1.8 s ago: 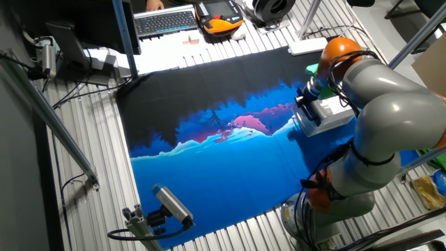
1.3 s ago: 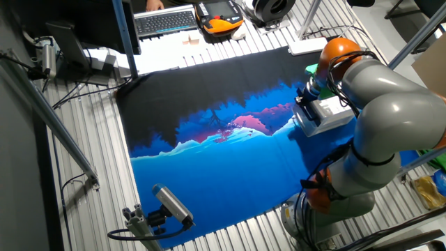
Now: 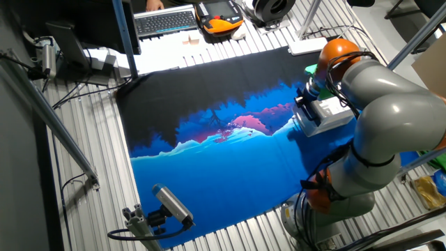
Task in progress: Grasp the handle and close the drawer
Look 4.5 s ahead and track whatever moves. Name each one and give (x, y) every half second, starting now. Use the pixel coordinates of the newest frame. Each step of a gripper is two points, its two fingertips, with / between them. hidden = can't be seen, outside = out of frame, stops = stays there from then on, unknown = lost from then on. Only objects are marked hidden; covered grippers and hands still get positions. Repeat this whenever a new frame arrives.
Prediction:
gripper: (297, 105)/(302, 103) (297, 105)/(302, 103) (299, 104)/(301, 104) (300, 103)/(301, 103) (299, 102)/(301, 101) (299, 100)/(299, 100) (297, 98)/(297, 98) stops

